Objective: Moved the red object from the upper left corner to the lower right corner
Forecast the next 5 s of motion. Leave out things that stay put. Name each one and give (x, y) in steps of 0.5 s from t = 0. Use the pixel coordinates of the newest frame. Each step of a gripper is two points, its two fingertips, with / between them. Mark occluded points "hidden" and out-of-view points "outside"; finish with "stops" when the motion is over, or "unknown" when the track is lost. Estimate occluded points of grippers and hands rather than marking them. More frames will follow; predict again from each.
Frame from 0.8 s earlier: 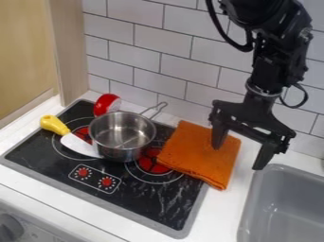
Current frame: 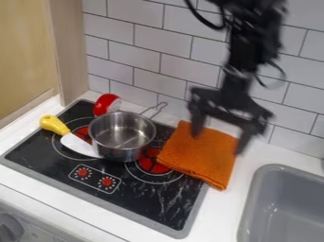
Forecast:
red and white toy sushi: (107, 106) (107, 106) (107, 106) (107, 106) (107, 106) (101, 98) (98, 83) (126, 99) (187, 177) (210, 233) (213, 233)
black robot gripper: (195, 136)/(237, 154) (139, 101)/(177, 112) (100, 94)/(134, 104) (90, 99)/(121, 108) (94, 109)/(125, 118) (89, 102)/(113, 108) (86, 88)/(111, 95) (111, 104)/(141, 111) (168, 180)/(205, 190) (188, 235)/(228, 240) (187, 240)/(234, 240)

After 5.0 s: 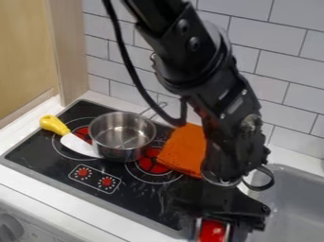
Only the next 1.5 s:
red and white toy sushi: (213, 233) (214, 224) stops
black robot gripper: (187, 240)/(234, 240) (171, 216)/(226, 231) (151, 162)/(204, 178) (81, 145)/(127, 162)

